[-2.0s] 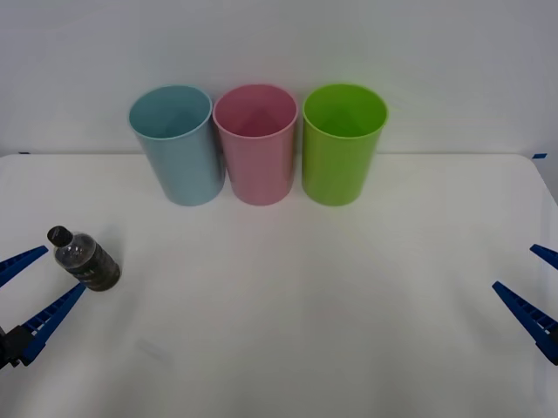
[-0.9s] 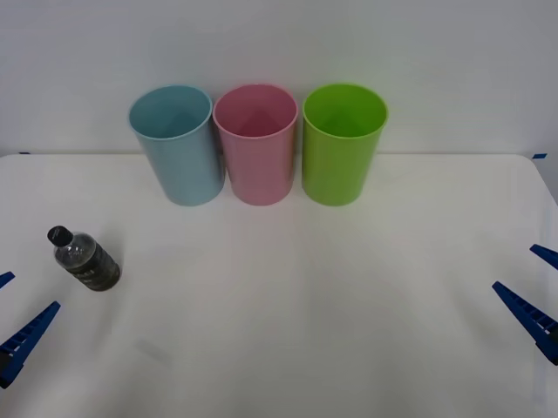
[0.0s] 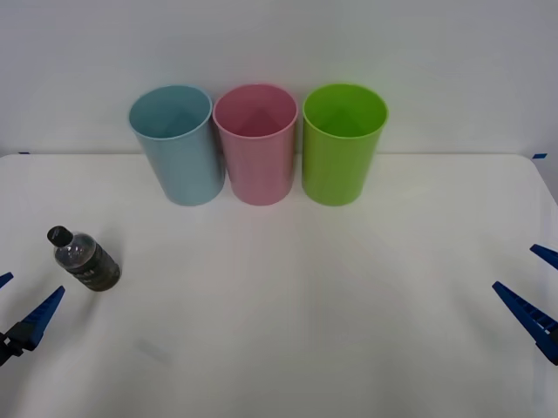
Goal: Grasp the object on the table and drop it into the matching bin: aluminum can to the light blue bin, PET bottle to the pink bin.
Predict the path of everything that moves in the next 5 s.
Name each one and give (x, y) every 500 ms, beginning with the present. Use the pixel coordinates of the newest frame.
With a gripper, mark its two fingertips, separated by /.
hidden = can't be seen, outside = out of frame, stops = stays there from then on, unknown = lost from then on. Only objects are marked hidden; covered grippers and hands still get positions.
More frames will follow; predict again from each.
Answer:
PET bottle with black cap: (85, 259) (85, 259) (85, 259) (85, 259) (85, 259) (85, 259) (83, 260) (64, 258) (28, 249) (44, 189) (83, 128)
robot's left gripper: (60, 290)/(12, 278) (77, 291)/(31, 280) (97, 284)/(53, 274) (108, 268)/(64, 260) (120, 259)/(76, 251) (121, 256)/(79, 248) (103, 252)/(91, 250) (87, 255)/(77, 253) (54, 246)/(43, 243) (66, 179)/(55, 175) (112, 120)/(101, 116)

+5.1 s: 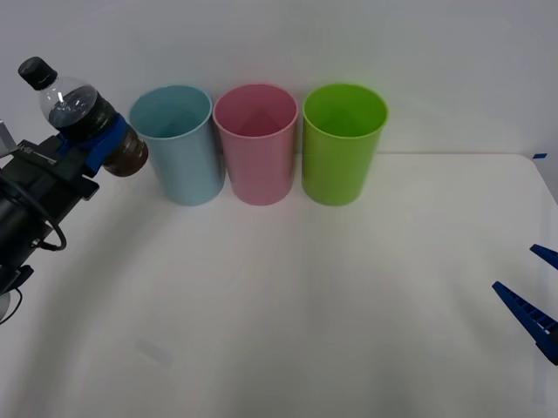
PET bottle with black cap: (88, 120) (149, 80) (196, 50) (223, 39) (238, 58) (247, 97) (257, 136) (261, 152) stops
robot's left gripper: (118, 114)/(107, 111) (180, 73)/(170, 71) (217, 40)/(206, 39) (243, 32)/(232, 31) (261, 33)/(250, 31) (270, 34)/(258, 32) (286, 37)/(240, 29) (264, 42)/(219, 35) (211, 61)/(170, 56) (138, 105)/(98, 94) (84, 179)/(45, 154)

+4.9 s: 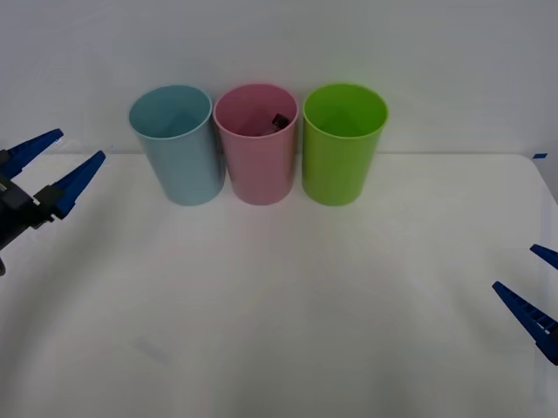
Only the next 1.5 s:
robot's left gripper: (97, 159)/(58, 137) (46, 224)/(6, 196) (21, 278)/outside (17, 295)/outside

